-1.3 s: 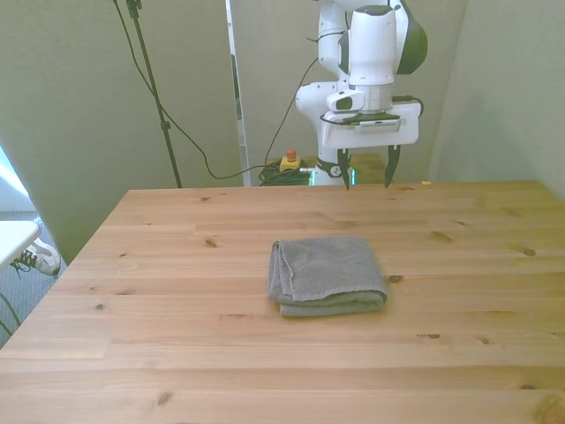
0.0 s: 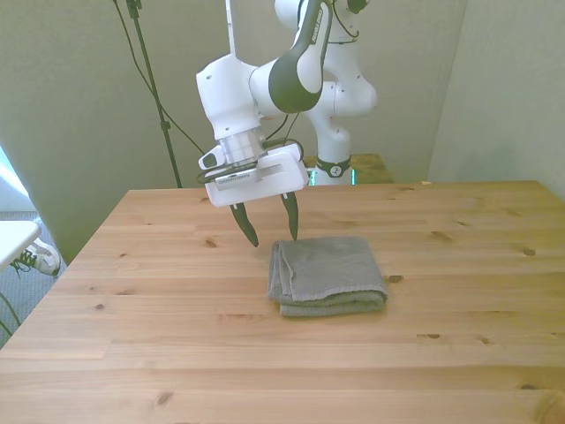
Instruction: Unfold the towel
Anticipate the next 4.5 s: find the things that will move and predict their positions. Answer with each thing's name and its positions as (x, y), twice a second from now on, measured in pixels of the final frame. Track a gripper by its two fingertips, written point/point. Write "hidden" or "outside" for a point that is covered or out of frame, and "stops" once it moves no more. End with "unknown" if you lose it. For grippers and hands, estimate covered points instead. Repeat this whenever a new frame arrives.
gray towel: (327, 276) (327, 276) (328, 276) (330, 275) (333, 274) (336, 272) (383, 268) (406, 273) stops
gripper: (258, 242)/(294, 237) (273, 252)/(308, 243) (275, 252)/(309, 243) (282, 248)/(303, 242) (287, 240)/(294, 237) (322, 220)/(322, 220) (426, 201)/(426, 201) (466, 216)/(466, 216) (468, 214)/(468, 214) (429, 173)/(443, 165)

